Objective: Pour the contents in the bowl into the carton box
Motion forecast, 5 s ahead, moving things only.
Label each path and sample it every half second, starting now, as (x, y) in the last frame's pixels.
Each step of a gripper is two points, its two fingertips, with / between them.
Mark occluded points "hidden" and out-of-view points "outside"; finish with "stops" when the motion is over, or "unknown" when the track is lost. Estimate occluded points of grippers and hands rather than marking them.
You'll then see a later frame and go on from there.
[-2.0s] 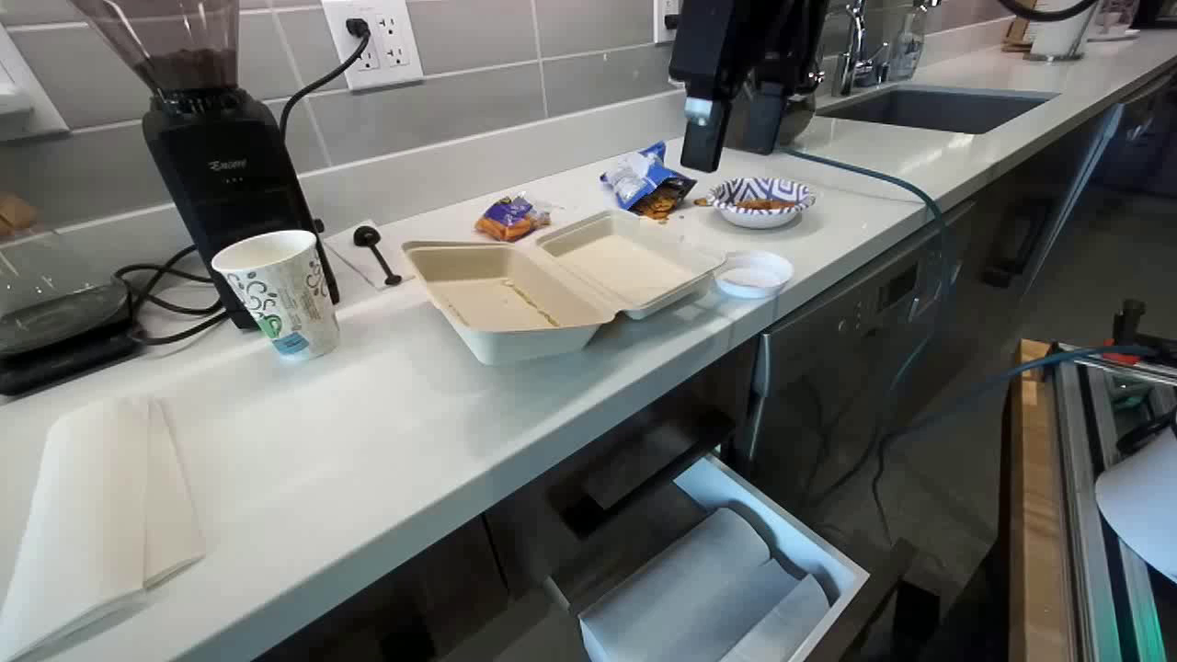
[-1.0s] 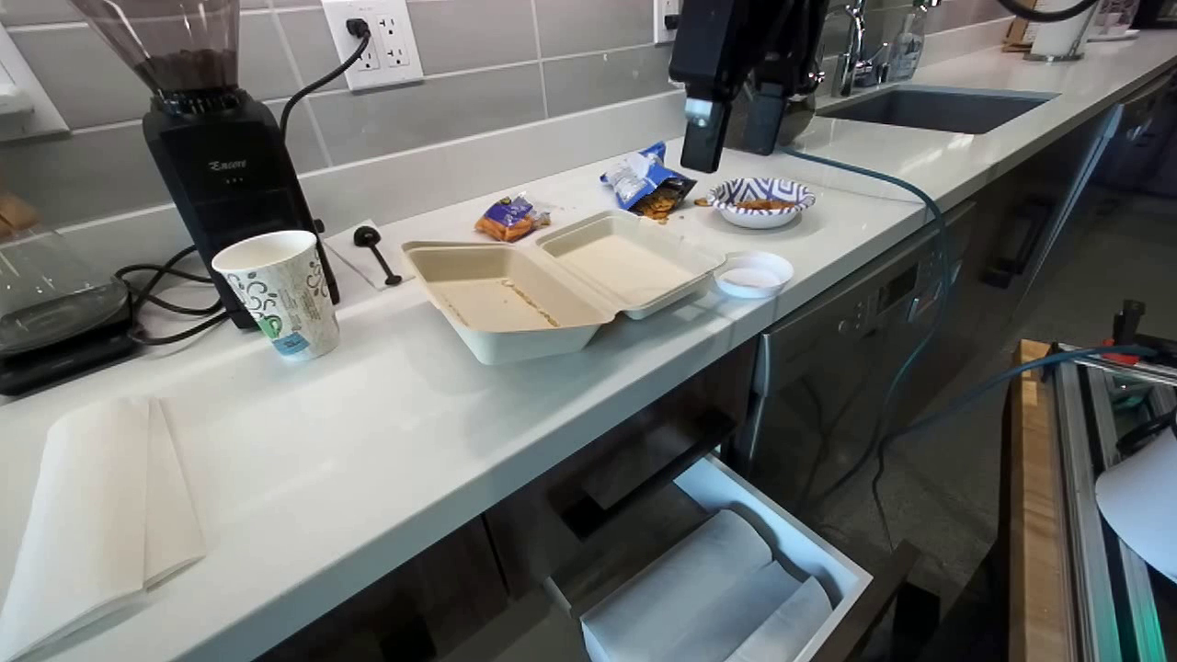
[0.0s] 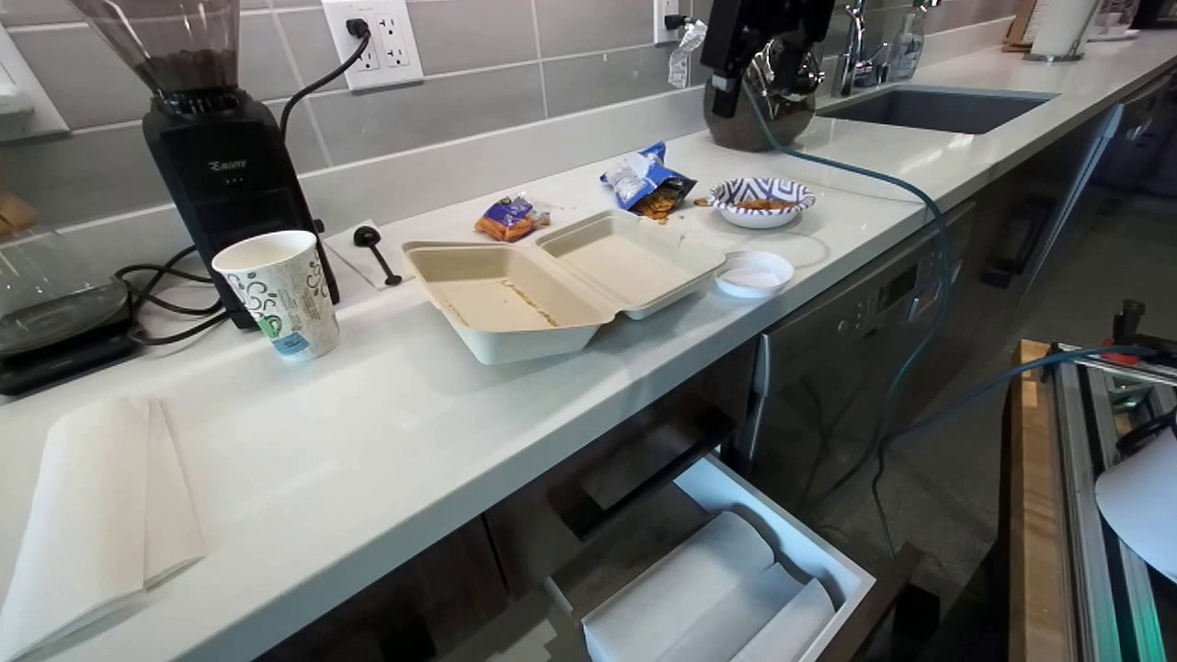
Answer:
gripper: (777, 93)/(724, 116) (786, 100)/(749, 130) (787, 99)/(748, 128) (795, 98)/(760, 120) (791, 126)/(763, 146) (787, 147)/(758, 165) (791, 161)/(761, 178) (793, 161)/(765, 175) (794, 172)/(768, 185) (786, 186)/(765, 197) (780, 188)/(761, 199)

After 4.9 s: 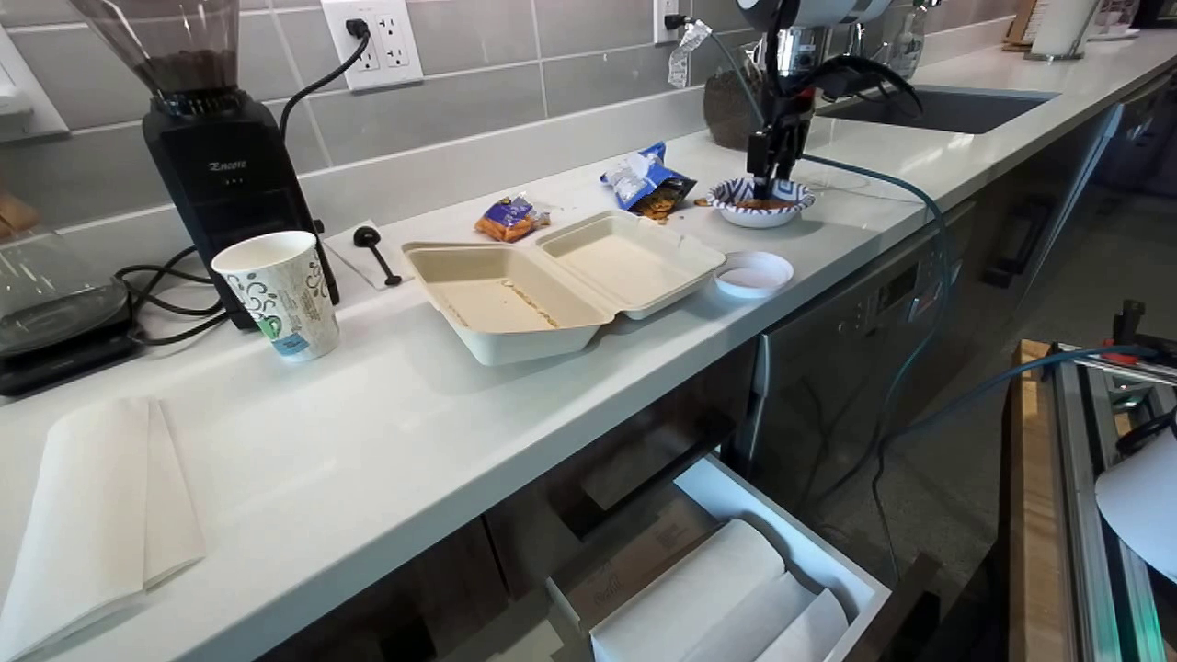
blue and white patterned paper bowl: (761, 200) (761, 200) (761, 200) (758, 198) (749, 192) (744, 189) stops
brown snack chips: (761, 204) (761, 204) (761, 204) (758, 202) (749, 196) (745, 193) (744, 195) (743, 199) (741, 199) (738, 196) (734, 193)
gripper: (780, 190)/(762, 199) (775, 189)/(756, 200) (770, 183)/(747, 192) (770, 187)/(751, 195) (761, 189)/(755, 192) (760, 184)/(757, 185) (764, 187)/(756, 189) (769, 189)/(750, 194) (762, 182)/(750, 185) stops

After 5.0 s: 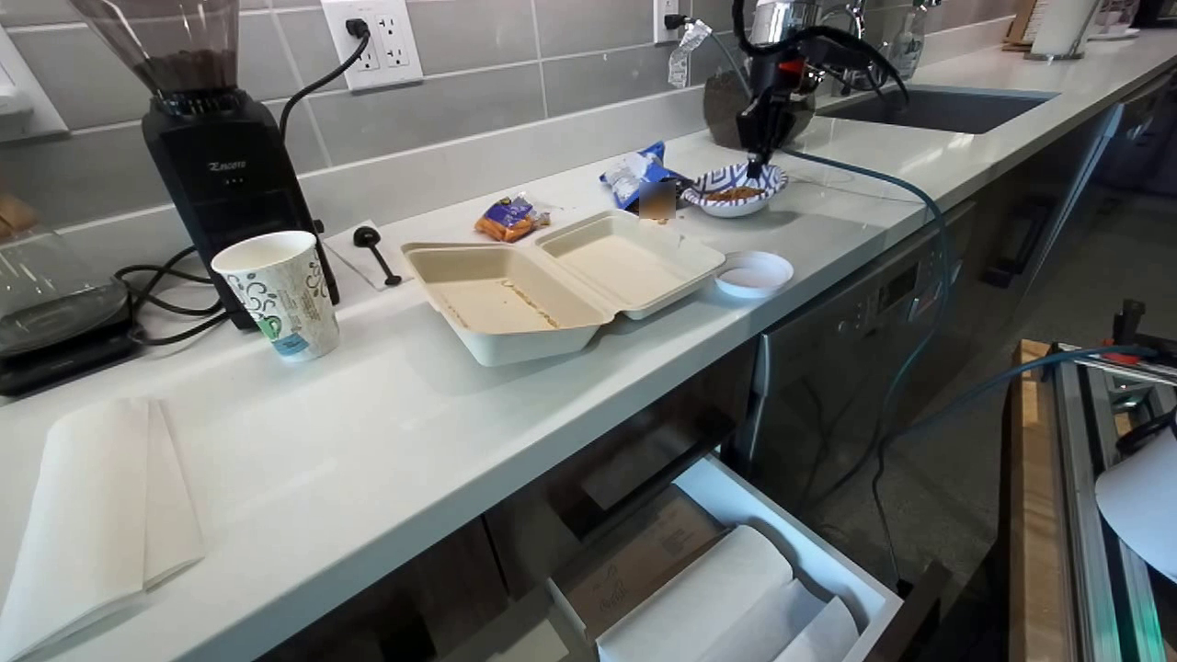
blue and white patterned paper bowl: (736, 189) (747, 189) (755, 186) (757, 178) (748, 164) (746, 164) (721, 182) (669, 198) (632, 196) (596, 194) (546, 184)
brown snack chips: (734, 193) (743, 193) (749, 190) (752, 183) (745, 170) (744, 169) (719, 188) (665, 206) (629, 204) (592, 203) (544, 194)
gripper: (760, 178)/(756, 178) (768, 182)/(765, 182) (776, 172)/(773, 172) (777, 167)/(774, 166) (765, 152)/(762, 151) (765, 150)/(762, 149) (735, 172)/(733, 171) (677, 182)/(675, 181) (618, 175)/(616, 174) (613, 173)/(610, 173) (567, 162)/(565, 162)

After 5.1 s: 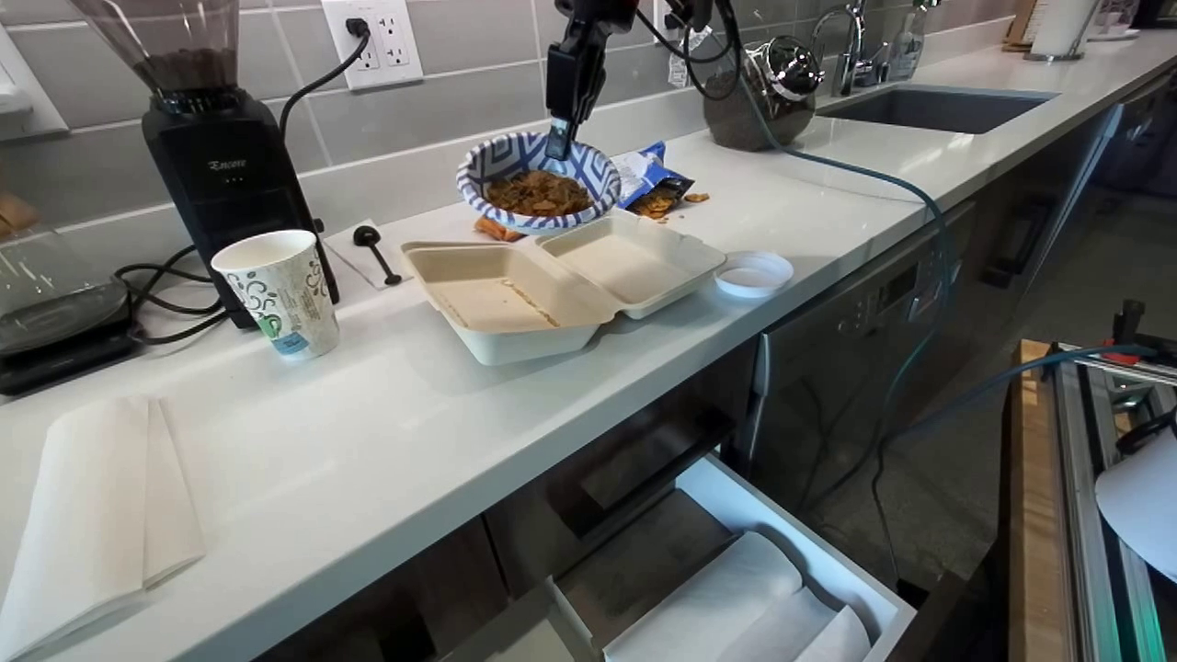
blue and white patterned paper bowl: (539, 182) (496, 177) (481, 167) (474, 156) (478, 143) (481, 139) (483, 134) (476, 129) (469, 125) (455, 115) (441, 105)
brown snack chips: (537, 193) (496, 190) (481, 181) (474, 171) (476, 162) (482, 161) (487, 159) (481, 155) (474, 151) (463, 147) (452, 143)
gripper: (561, 160)/(559, 161) (520, 150)/(518, 151) (500, 136)/(497, 138) (497, 123)/(495, 126) (499, 109)/(498, 112) (505, 99)/(504, 102) (507, 102)/(505, 105) (512, 112)/(511, 116) (488, 87)/(487, 91) (470, 70)/(470, 75) (461, 62)/(460, 67)

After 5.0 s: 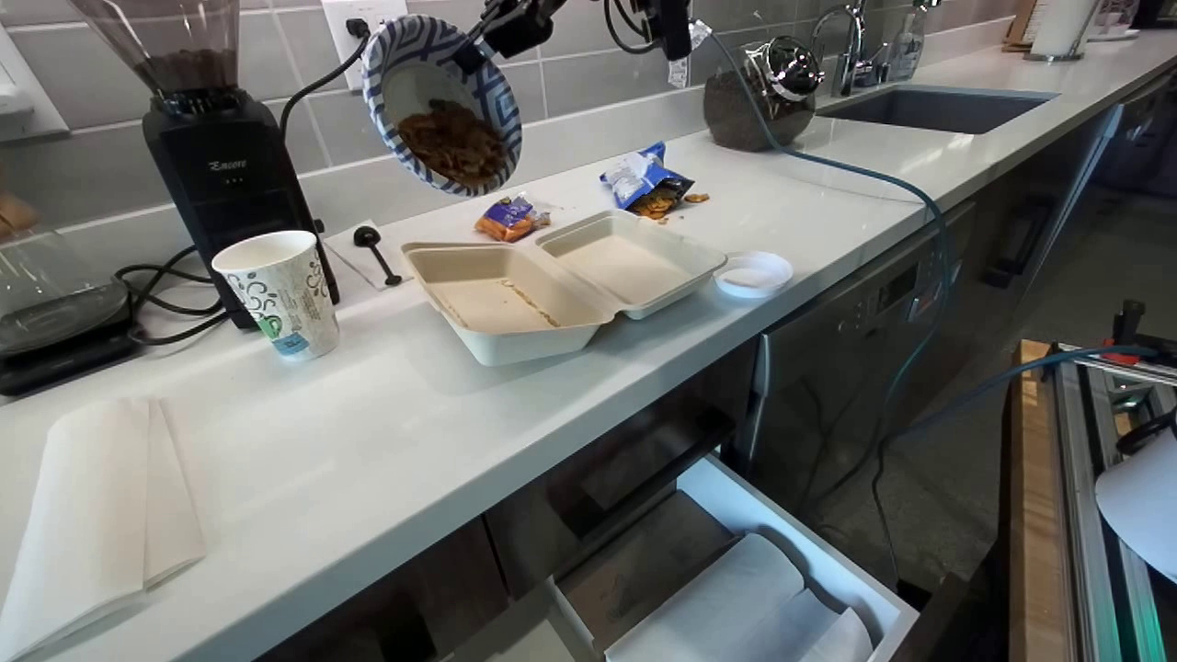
blue and white patterned paper bowl: (441, 105) (440, 101) (438, 98) (434, 86) (431, 73) (427, 65) (421, 55) (420, 35) (424, 11) stops
brown snack chips: (452, 143) (453, 145) (454, 147) (479, 203) (507, 269) (523, 304) stops
gripper: (461, 62)/(460, 67) (456, 54)/(456, 59) (456, 52)/(455, 58) (453, 43)/(453, 50) (449, 13)/(449, 21) (447, 3)/(447, 10) (441, 0)/(441, 8) outside outside outside outside

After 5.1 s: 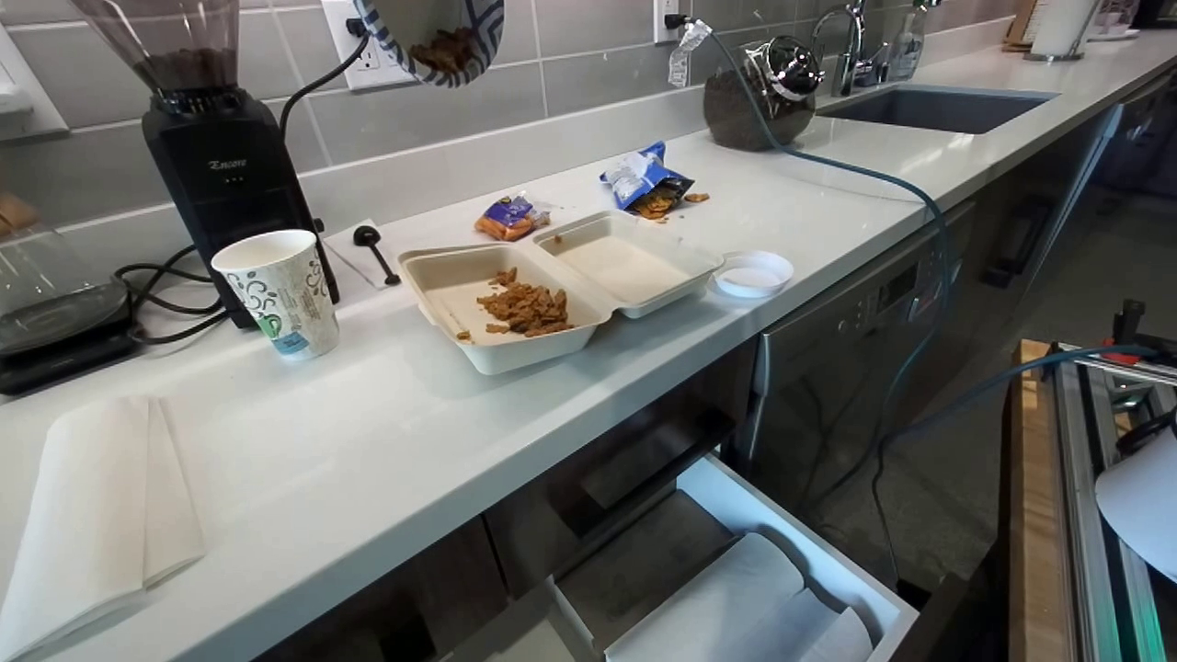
blue and white patterned paper bowl: (427, 9) (418, 0) hidden hidden (436, 6) (517, 52) (569, 54) (619, 53) (672, 53) (708, 69) (688, 86)
gripper: outside outside outside outside outside outside (573, 11)/(579, 17) (580, 12)/(586, 17) (647, 14)/(652, 18) (683, 38)/(687, 41) (683, 62)/(683, 64)

